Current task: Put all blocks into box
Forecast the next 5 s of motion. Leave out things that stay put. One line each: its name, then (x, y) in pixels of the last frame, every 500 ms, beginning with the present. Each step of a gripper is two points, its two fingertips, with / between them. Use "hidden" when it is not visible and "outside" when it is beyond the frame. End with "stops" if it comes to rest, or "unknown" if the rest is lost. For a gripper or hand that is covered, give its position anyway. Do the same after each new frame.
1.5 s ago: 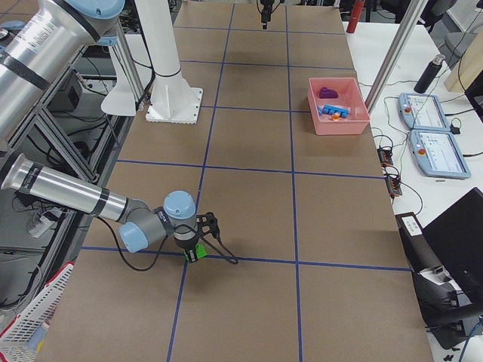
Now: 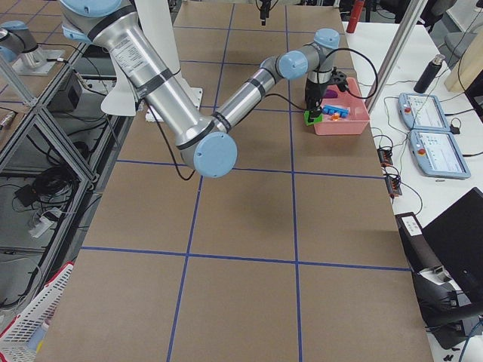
green block: (313, 118) (334, 102) hidden hidden hidden hidden hidden hidden hidden hidden hidden
robot's left gripper: (266, 18)/(263, 25) (266, 18)/(263, 25) (267, 18)/(263, 26) (267, 18)/(264, 26) (267, 14)/(263, 22) outside/(265, 6) outside stops
robot's right gripper: (311, 112)/(313, 118) (328, 101)/(329, 106) (343, 105)/(344, 109) (341, 104)/(343, 113) (344, 95)/(347, 108) (340, 103)/(345, 117) (326, 141)/(334, 159) (282, 182)/(289, 204) (245, 217)/(250, 243) (241, 220)/(243, 246) (241, 220)/(242, 244)

